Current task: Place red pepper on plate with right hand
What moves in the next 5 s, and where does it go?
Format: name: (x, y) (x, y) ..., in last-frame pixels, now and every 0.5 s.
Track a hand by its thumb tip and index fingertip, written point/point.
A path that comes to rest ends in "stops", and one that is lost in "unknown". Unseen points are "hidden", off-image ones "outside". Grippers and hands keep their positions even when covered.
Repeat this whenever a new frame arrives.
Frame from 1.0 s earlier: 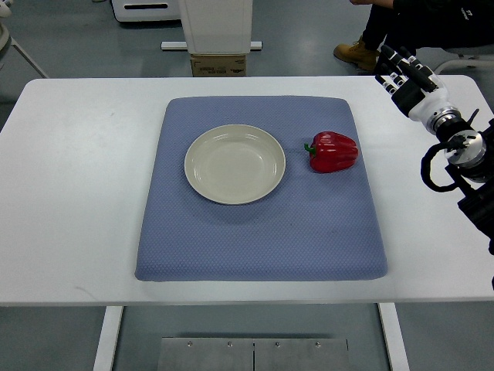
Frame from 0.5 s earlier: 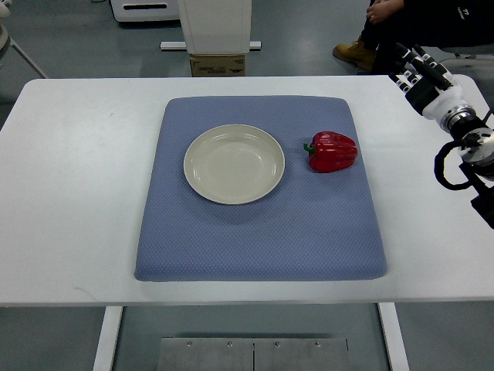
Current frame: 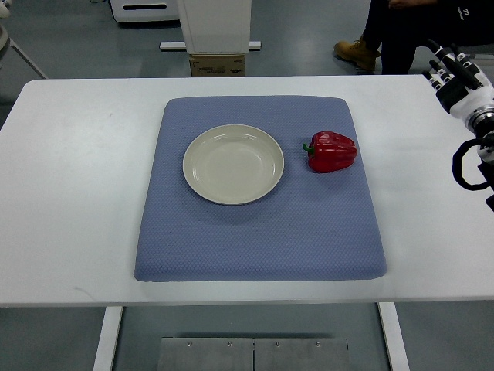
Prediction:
red bell pepper: (333, 151) (333, 151) (333, 151) (333, 151) (333, 151) (330, 152) (331, 143) (339, 100) (300, 97) (264, 122) (240, 145)
five-fingered robot hand: (430, 42)/(452, 46) (400, 54)/(427, 28) (379, 82)/(395, 42) (364, 120)/(360, 76) (348, 159)/(324, 111) (337, 169)/(314, 127) (333, 161)/(316, 124) (342, 120)/(330, 76) (304, 118)/(290, 72) (266, 141)/(255, 97) (239, 165)/(231, 120)

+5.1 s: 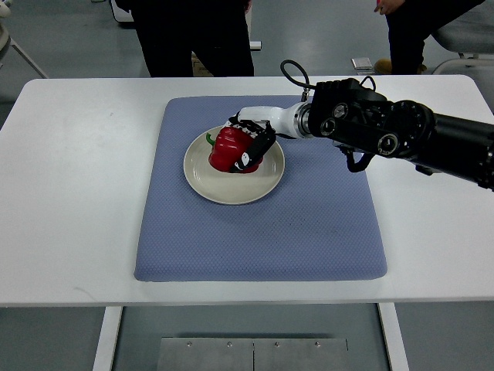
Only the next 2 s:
red bell pepper: (235, 150) (237, 159) (239, 168) stops
five-fingered robot hand: (233, 169)/(226, 125) (225, 163)/(214, 111) (217, 158)/(202, 97) (249, 97)/(259, 51) (329, 70)/(347, 51)

